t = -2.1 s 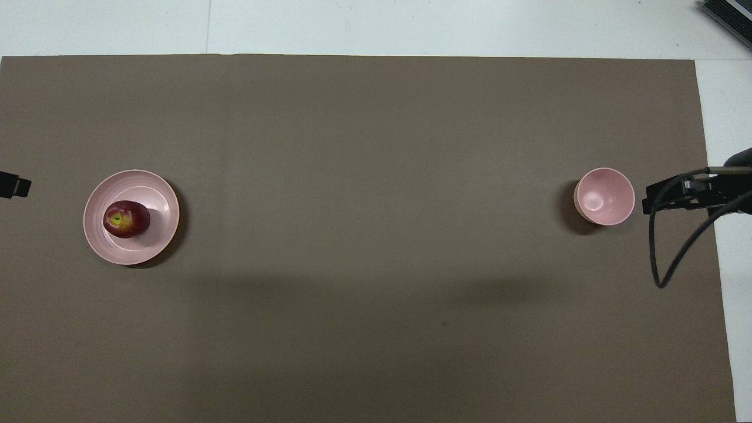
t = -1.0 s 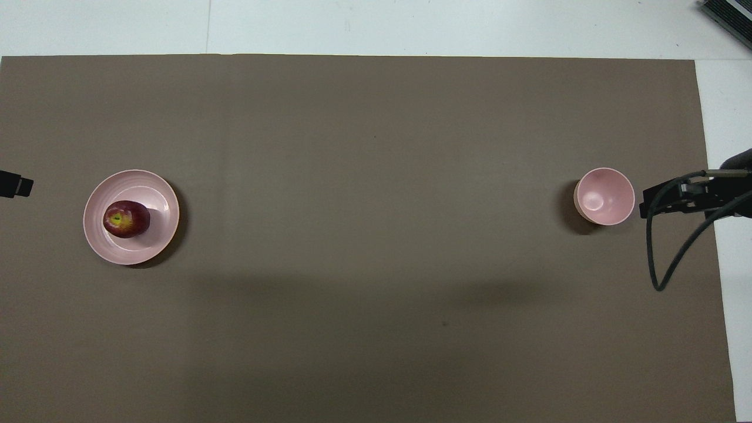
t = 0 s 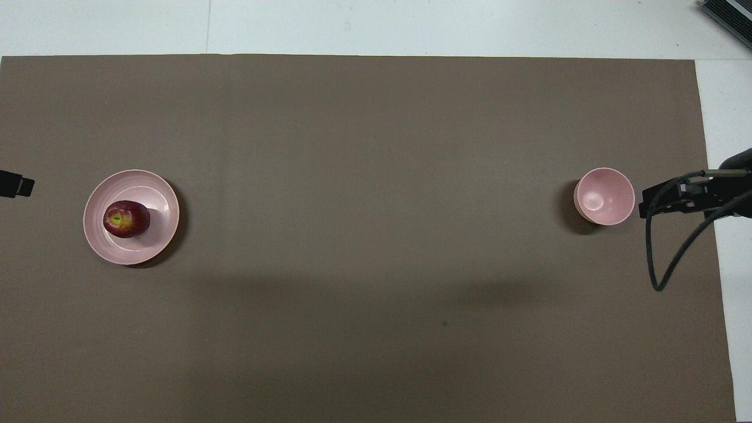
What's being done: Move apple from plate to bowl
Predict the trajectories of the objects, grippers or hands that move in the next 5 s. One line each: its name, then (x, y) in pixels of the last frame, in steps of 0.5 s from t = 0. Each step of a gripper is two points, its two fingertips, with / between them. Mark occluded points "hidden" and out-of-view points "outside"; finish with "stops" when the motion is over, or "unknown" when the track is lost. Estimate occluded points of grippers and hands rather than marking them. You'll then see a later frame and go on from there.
red apple: (127, 219) (127, 219) (127, 219) (127, 219) (127, 219) (127, 219) (127, 219) (127, 219) (125, 212) (150, 200) (215, 197)
robot's left gripper: (23, 187)/outside (24, 187)/outside (42, 184)/outside (91, 190)/(38, 177) (111, 202)/(64, 191) (134, 213)/(90, 204) (142, 217)/(101, 213) (142, 218)/(109, 216) (141, 215)/(109, 212) (158, 203)/(125, 198) (235, 188)/(204, 187)
robot's right gripper: (707, 214)/(646, 211) (708, 211)/(646, 208) (710, 208)/(648, 204) (710, 208)/(648, 204) (707, 207)/(646, 205) (707, 207)/(646, 205) (707, 207)/(646, 205) (707, 207)/(646, 205) (707, 207)/(646, 205) (711, 208)/(650, 204) (693, 210)/(635, 196)

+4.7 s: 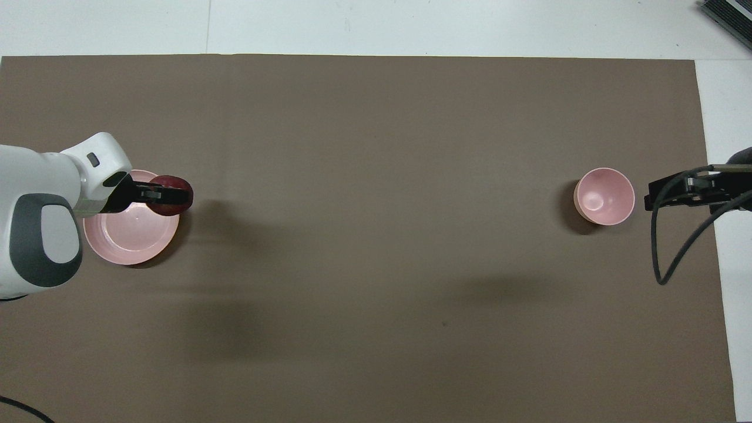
red apple: (169, 195) (249, 199) (326, 201) (371, 202) (383, 203) (382, 203) (382, 202) (381, 201) (387, 197) (416, 183) (458, 171)
robot's left gripper: (185, 195)/(153, 190) (272, 191)/(241, 192) (339, 195)/(309, 201) (387, 192)/(358, 202) (395, 194)/(366, 205) (395, 194)/(366, 205) (393, 192)/(365, 203) (392, 190)/(364, 202) (394, 190)/(363, 203) (383, 197)/(344, 205) (292, 206)/(249, 203)
robot's right gripper: (713, 207)/(651, 203) (662, 222)/(611, 199) (570, 223)/(538, 186) (484, 217)/(466, 172) (431, 219)/(426, 169) (401, 226)/(395, 176) (377, 225)/(375, 174) (372, 222)/(370, 179) (373, 220)/(372, 177) (405, 204)/(404, 163) (457, 186)/(453, 149)

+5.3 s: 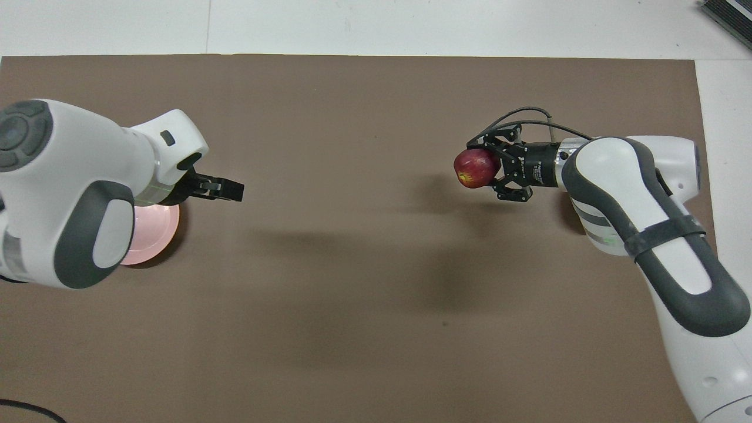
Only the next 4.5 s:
red apple: (477, 167) (519, 160) (578, 174) (616, 200) (604, 200) (602, 192) stops
robot's left gripper: (236, 194)/(188, 188) (183, 174)/(127, 168) (144, 168)/(80, 159) (104, 176)/(37, 166) (77, 179)/(9, 167) (72, 190)/(4, 178) (66, 194)/outside (62, 206)/outside (55, 207)/outside (53, 207)/outside
robot's right gripper: (476, 179)/(468, 146) (527, 167)/(506, 141) (616, 169)/(585, 152) (631, 200)/(598, 187) (630, 193)/(591, 177) (662, 173)/(616, 163) (712, 181)/(654, 175) (720, 196)/(658, 192) stops

